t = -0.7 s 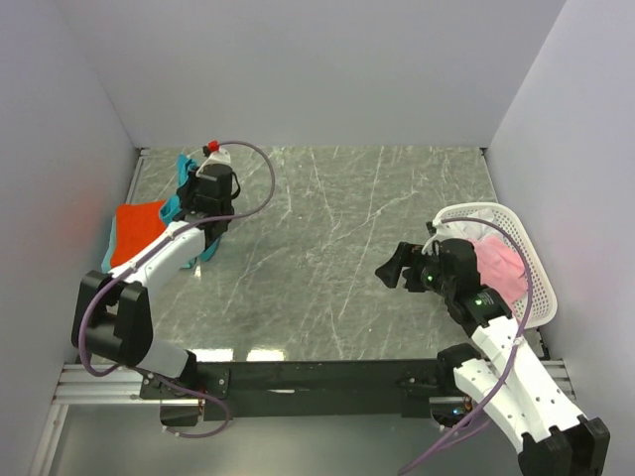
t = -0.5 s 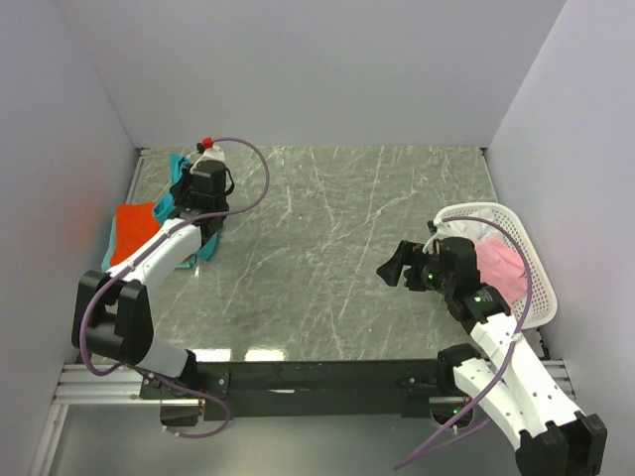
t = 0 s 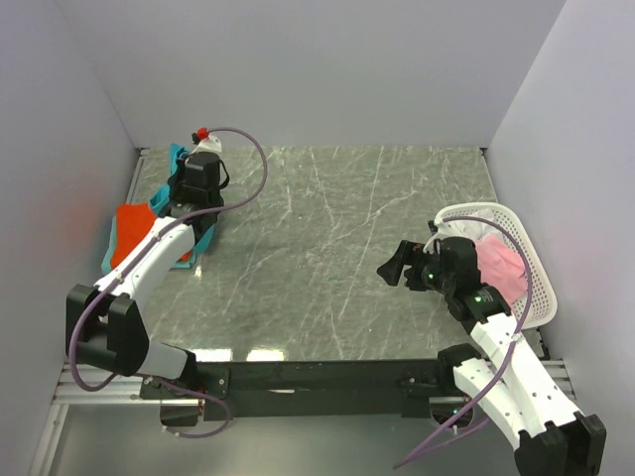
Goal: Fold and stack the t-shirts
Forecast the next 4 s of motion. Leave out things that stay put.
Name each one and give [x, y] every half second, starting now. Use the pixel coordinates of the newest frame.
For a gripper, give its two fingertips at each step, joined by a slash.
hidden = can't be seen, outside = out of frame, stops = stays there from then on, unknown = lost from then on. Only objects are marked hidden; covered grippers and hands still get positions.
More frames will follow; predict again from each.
teal t-shirt: [184, 206] [177, 213] [166, 216] [160, 222] stops
robot's left gripper: [172, 180]/[172, 180] [150, 188]/[151, 188] [132, 198]/[132, 198] [109, 199]/[141, 203] [105, 184]/[142, 182] [129, 159]/[165, 142] [220, 239]/[249, 230] [216, 269]/[243, 256] [211, 269]/[237, 255]
robot's right gripper: [379, 269]/[403, 272] [379, 269]/[404, 272] [380, 268]/[405, 271] [382, 267]/[407, 271] [383, 266]/[407, 270] [385, 264]/[410, 269] [389, 262]/[415, 267] stops

